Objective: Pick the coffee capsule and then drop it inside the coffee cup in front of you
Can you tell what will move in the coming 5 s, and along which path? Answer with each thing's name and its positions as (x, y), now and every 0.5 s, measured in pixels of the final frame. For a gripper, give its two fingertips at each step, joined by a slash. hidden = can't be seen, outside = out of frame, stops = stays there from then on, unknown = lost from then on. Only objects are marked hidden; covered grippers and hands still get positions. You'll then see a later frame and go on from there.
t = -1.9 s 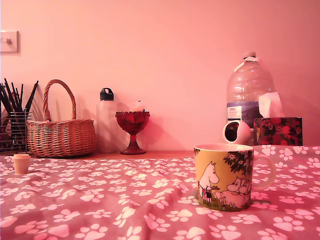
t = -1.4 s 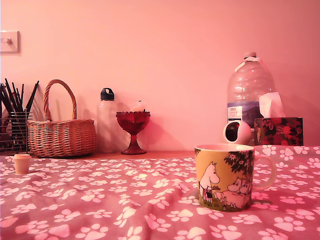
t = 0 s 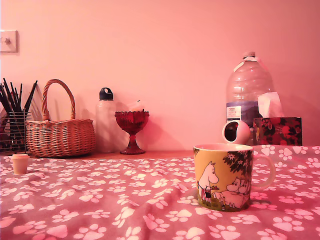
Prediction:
gripper: outside outside outside outside outside/(2, 152) outside/(10, 156) outside/(17, 154) outside/(20, 154) outside/(24, 165) (6, 161)/(28, 161) (8, 165)/(30, 164)

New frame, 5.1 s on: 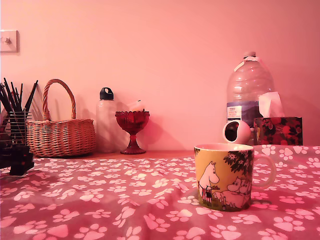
beige coffee capsule with red lid: hidden hidden hidden hidden (27, 143) (33, 143) (48, 130) (78, 124) (107, 118) (132, 111) (154, 104)
gripper: (8, 165)/(30, 165) (9, 166)/(29, 166) (16, 166)/(25, 166) (20, 166)/(29, 166) (28, 155)/(36, 154) (30, 152)/(39, 151) (45, 136)/(54, 135) (78, 130)/(87, 128) (109, 123)/(117, 120) (130, 123)/(139, 120) (159, 113)/(168, 109)

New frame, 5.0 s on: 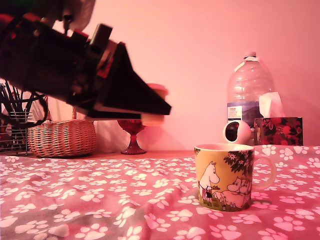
beige coffee capsule with red lid: (154, 104) (171, 96) (182, 105) (200, 108) (214, 116) (220, 125) (223, 129) (222, 129) hidden hidden hidden
gripper: (159, 113)/(168, 109) (165, 109)/(175, 104) (180, 105)/(190, 100) (200, 116)/(211, 112) (213, 129)/(225, 126) (221, 137)/(233, 135) (222, 138)/(234, 136) (222, 138)/(234, 136) (210, 144)/(237, 140) (205, 140)/(233, 136) (193, 102)/(197, 100)

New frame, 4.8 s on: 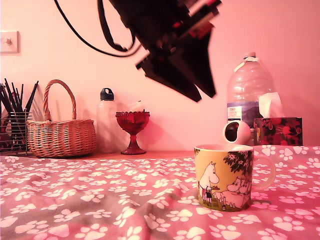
gripper: (199, 101)/(212, 97) (169, 105)/(170, 105) (121, 111)/(122, 110) (82, 131)/(83, 131) (72, 125)/(73, 125) (81, 116)/(81, 115) (80, 115)/(87, 113) (83, 98)/(110, 90) (89, 90)/(115, 81) (80, 95)/(107, 87) (101, 120)/(129, 111)

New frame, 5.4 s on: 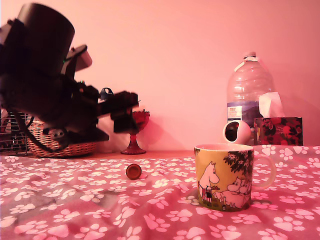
beige coffee capsule with red lid: (134, 172) (134, 172) (134, 172) (134, 172) (134, 172) (136, 172) (140, 172) stops
gripper: (108, 138)/(136, 129) (116, 137)/(143, 129) (124, 158)/(151, 152) (129, 170)/(156, 164) (121, 176)/(147, 170) (128, 176)/(141, 173) (136, 174)/(149, 173) (135, 163)/(147, 164) (136, 155)/(148, 156) (119, 157)/(148, 146) (119, 148)/(146, 133)

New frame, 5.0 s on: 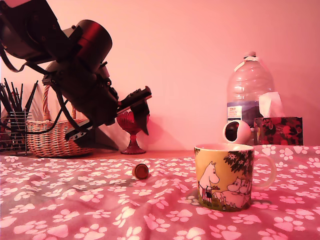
beige coffee capsule with red lid: (141, 172) (141, 172) (140, 172) (139, 172) (142, 172) (143, 172) (142, 172) (143, 172) (143, 172) (138, 166) (142, 140)
gripper: (119, 148)/(146, 133) (128, 166)/(157, 152) (130, 178)/(157, 167) (129, 179)/(152, 171) (141, 164)/(156, 160) (133, 168)/(155, 163) (134, 174)/(155, 169) (136, 176)/(149, 172) (137, 176)/(150, 173) (133, 170)/(146, 169) (142, 134)/(155, 133)

